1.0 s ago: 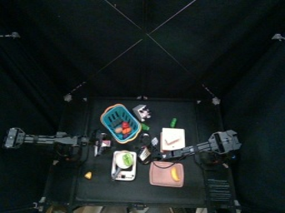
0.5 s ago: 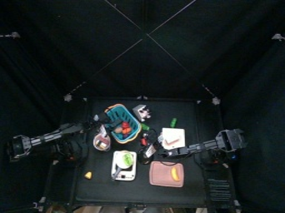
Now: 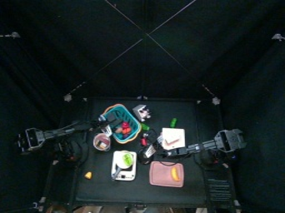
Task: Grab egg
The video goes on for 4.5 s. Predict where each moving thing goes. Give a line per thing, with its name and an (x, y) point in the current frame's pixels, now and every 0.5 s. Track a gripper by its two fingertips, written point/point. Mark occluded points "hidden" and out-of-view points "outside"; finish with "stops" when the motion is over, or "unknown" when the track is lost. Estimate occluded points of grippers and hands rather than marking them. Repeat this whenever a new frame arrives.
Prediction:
robot's left gripper: (116, 122)/(119, 130) (118, 124)/(121, 132) (120, 124)/(123, 132) (120, 125)/(123, 133) (121, 125)/(123, 132) (121, 125)/(123, 130) (123, 125)/(126, 133) stops

